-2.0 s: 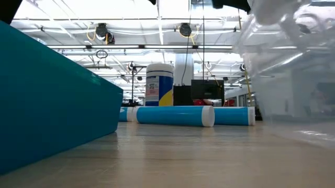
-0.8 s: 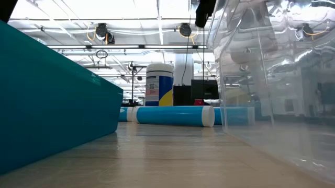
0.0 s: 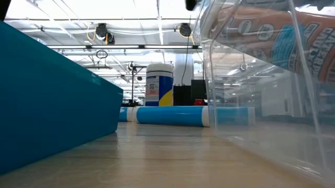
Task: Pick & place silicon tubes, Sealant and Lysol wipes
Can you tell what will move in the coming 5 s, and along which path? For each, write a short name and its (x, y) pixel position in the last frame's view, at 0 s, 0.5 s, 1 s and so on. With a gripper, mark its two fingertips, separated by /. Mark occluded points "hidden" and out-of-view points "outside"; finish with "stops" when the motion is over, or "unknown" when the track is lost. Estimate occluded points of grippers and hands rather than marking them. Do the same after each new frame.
clear plastic bin: (278, 78) (278, 78) (278, 78) (278, 78) (278, 78) (278, 78) (277, 79) (276, 80) (274, 82) (272, 83) (270, 84)
orange Gorilla sealant tube: (293, 48) (293, 48) (293, 48) (293, 48) (293, 48) (293, 48) (292, 49) (291, 50) (290, 53) (288, 55) (287, 57)
left gripper: outside outside (160, 11)/(160, 23) (158, 27)/(157, 38) (157, 40)/(156, 50) (161, 39)/(160, 51) (163, 42)/(162, 53) stops
right gripper: outside outside outside outside (229, 56)/(237, 59) (224, 76)/(232, 78) (217, 89)/(225, 91) (208, 91)/(215, 93) (197, 92)/(202, 95) (184, 92)/(189, 96) (172, 93)/(175, 97)

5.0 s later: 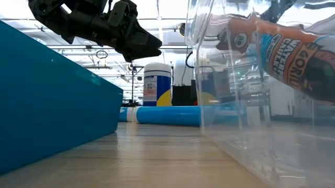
clear plastic bin: (270, 84) (270, 84) (270, 84) (267, 84) (267, 84) (264, 85) (264, 85) (254, 88) (243, 89) stops
orange Gorilla sealant tube: (287, 57) (287, 57) (287, 57) (284, 58) (284, 58) (280, 62) (280, 62) (272, 63) (269, 64) stops

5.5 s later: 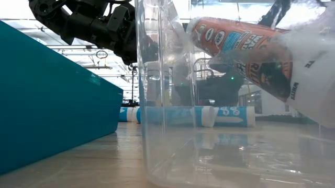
clear plastic bin: (243, 89) (243, 89) (243, 89) (243, 89) (243, 89) (243, 89) (243, 89) (243, 89) (243, 89) (229, 89) (229, 89)
orange Gorilla sealant tube: (269, 64) (269, 64) (269, 64) (269, 64) (269, 64) (269, 64) (269, 64) (269, 64) (269, 64) (262, 65) (262, 65)
red-orange sealant tube: hidden hidden hidden (215, 58) (221, 58) (222, 55) (221, 5) hidden hidden hidden hidden
right gripper: (171, 88)/(175, 94) (201, 90)/(211, 95) (224, 88)/(239, 93) (216, 70)/(231, 75) (217, 66)/(232, 71) (217, 63)/(233, 68) (222, 13)/(236, 18) outside outside outside outside

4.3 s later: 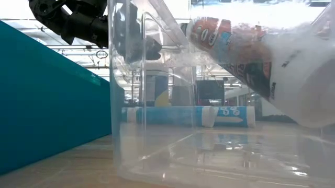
clear plastic bin: (229, 89) (229, 89) (229, 89) (229, 89) (236, 89) (238, 89) (237, 89) (238, 89) (233, 90) stops
orange Gorilla sealant tube: (262, 65) (262, 65) (262, 65) (262, 65) (268, 65) (270, 65) (267, 65) (269, 64) (276, 60) (279, 60) (279, 60)
red-orange sealant tube: hidden hidden hidden (323, 6) (293, 7) (289, 10) (316, 15) (325, 18) (331, 18) (333, 21) (333, 21)
right gripper: outside outside outside outside outside (276, 13)/(299, 7) (299, 13)/(322, 5) (311, 13)/(332, 5) outside outside outside

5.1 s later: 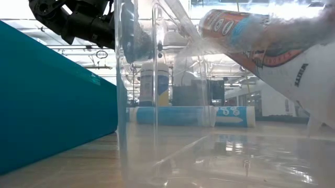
clear plastic bin: (233, 90) (225, 91) (204, 91) (183, 91) (189, 90) (218, 85) (247, 79) (259, 77) stops
orange Gorilla sealant tube: (279, 60) (275, 59) (262, 58) (247, 58) (248, 60) (255, 66) (261, 73) (263, 75) stops
red-orange sealant tube: (333, 21) (329, 17) (319, 15) (309, 18) (309, 20) (312, 29) (314, 38) (315, 42) stops
left gripper: (162, 47)/(161, 56) (162, 47)/(161, 56) (162, 47)/(161, 56) (162, 47)/(161, 56) (162, 47)/(161, 56) (162, 47)/(161, 56) (162, 47)/(161, 55) (162, 46)/(161, 55) (162, 46)/(161, 55) (157, 49)/(155, 57) (150, 53)/(147, 60)
right gripper: outside outside outside (277, 13)/(306, 5) (277, 17)/(305, 9) (274, 36)/(298, 31) (271, 55)/(291, 52) outside outside outside outside

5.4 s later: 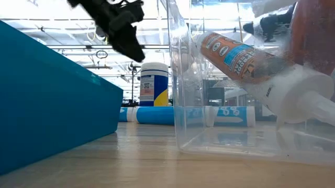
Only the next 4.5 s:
teal plastic bin: (48, 99) (48, 99) (48, 99) (50, 99) (50, 99) (45, 100) (41, 100) (39, 99) stops
left gripper: (144, 56)/(140, 62) (123, 72)/(119, 74) (109, 103)/(105, 103) (111, 115)/(106, 114) (102, 105)/(97, 104) (102, 112)/(97, 111) (100, 115)/(95, 114) (98, 114)/(93, 113) (99, 104)/(95, 103) (100, 90)/(97, 89)
right gripper: (243, 26)/(246, 31) (245, 33)/(247, 38) (246, 32)/(248, 37) (245, 32)/(248, 37) (245, 32)/(248, 37) (244, 34)/(246, 38) stops

